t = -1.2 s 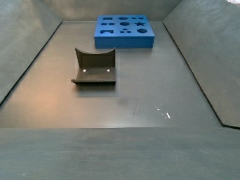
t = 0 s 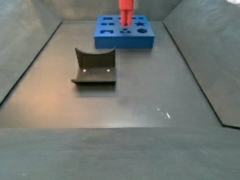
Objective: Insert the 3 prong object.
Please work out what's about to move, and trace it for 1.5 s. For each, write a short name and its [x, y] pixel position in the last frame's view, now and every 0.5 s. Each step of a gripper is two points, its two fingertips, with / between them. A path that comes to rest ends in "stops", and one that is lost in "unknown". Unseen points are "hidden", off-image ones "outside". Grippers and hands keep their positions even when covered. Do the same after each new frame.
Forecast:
red three-prong peg: [126, 10] [126, 16] [126, 21] [126, 26]
robot gripper: [121, 8]/[135, 8] [120, 15]/[134, 16] [120, 21]/[134, 22] [120, 26]/[134, 26]

